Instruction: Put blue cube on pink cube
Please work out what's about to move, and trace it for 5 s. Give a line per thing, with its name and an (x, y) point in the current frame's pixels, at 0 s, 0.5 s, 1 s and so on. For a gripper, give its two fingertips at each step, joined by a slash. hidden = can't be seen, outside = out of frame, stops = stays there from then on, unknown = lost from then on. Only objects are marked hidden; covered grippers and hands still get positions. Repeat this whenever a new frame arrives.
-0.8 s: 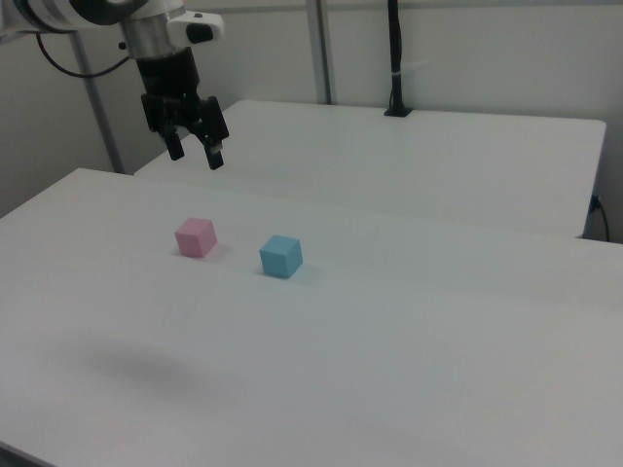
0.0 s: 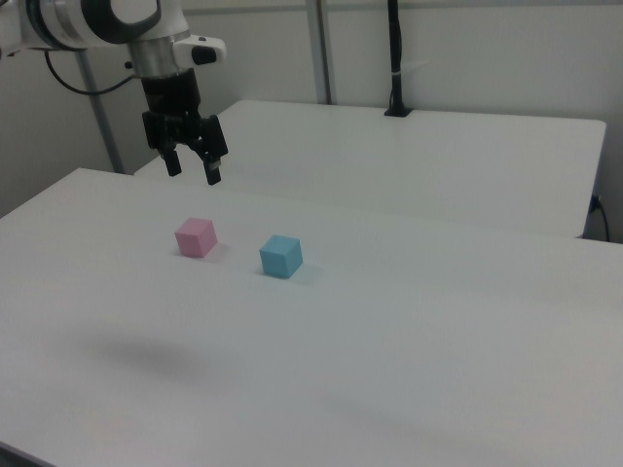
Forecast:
blue cube: (281, 256) (281, 256) (281, 256) (281, 256) (281, 256) (281, 256) (281, 256) (281, 256) (281, 256) (271, 236) (257, 211)
gripper: (216, 183)/(180, 176) (216, 182)/(178, 175) (212, 183)/(173, 178) (219, 183)/(178, 177) (258, 200)/(219, 194) (266, 208)/(228, 203) (295, 236)/(259, 233) (301, 252)/(266, 249) (297, 260)/(272, 258) (297, 243)/(273, 242) (286, 202)/(261, 201)

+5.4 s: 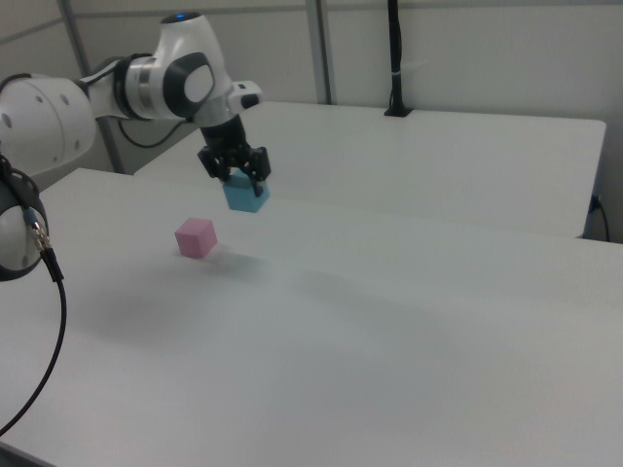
blue cube: (246, 191) (225, 200) (204, 208) (195, 213) stops
gripper: (263, 195)/(239, 194) (214, 193)/(191, 193) (208, 208)/(185, 208) (210, 214)/(186, 214) (209, 222)/(182, 221) (210, 220)/(179, 218) (206, 220)/(176, 217) (203, 215)/(173, 212) (206, 212)/(176, 208) (203, 202)/(172, 198) (187, 156)/(153, 150)

